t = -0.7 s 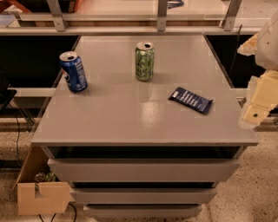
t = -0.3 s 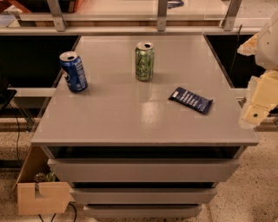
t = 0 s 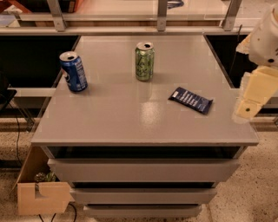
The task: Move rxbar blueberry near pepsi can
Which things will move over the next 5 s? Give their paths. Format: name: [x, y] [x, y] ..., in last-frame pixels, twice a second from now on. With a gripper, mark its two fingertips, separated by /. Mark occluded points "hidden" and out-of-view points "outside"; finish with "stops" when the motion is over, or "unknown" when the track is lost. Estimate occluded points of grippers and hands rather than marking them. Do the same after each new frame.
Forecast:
dark blue rxbar blueberry bar: [191, 101] [191, 101] [191, 101] [191, 101] [191, 101] [191, 101] [193, 98] [195, 94] [192, 83] [190, 73] [181, 72]
robot gripper with yellow fingers: [239, 120]/[238, 49] [216, 112]/[223, 56] [201, 111]/[212, 64] [190, 113]/[203, 73] [183, 114]/[197, 79] [180, 113]/[194, 82] [183, 106]/[193, 86] [186, 99]/[192, 87] [184, 88]/[190, 76] [183, 79]/[188, 66] [174, 79]/[179, 66]

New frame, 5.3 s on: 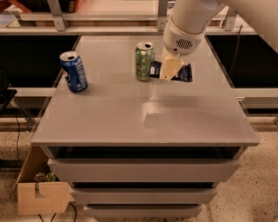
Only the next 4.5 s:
dark blue rxbar blueberry bar: [171, 72] [156, 73] [142, 73] [128, 73] [114, 72] [111, 76] [110, 76] [108, 75] [106, 74] [106, 77]
robot gripper with yellow fingers: [165, 79]/[169, 65] [152, 82]/[154, 67] [139, 82]/[140, 67] [126, 81]/[126, 67] [113, 81]/[112, 66] [111, 83]/[109, 69] [109, 83]/[108, 70] [107, 82]/[106, 68] [105, 81]/[104, 67] [105, 84]/[103, 69]

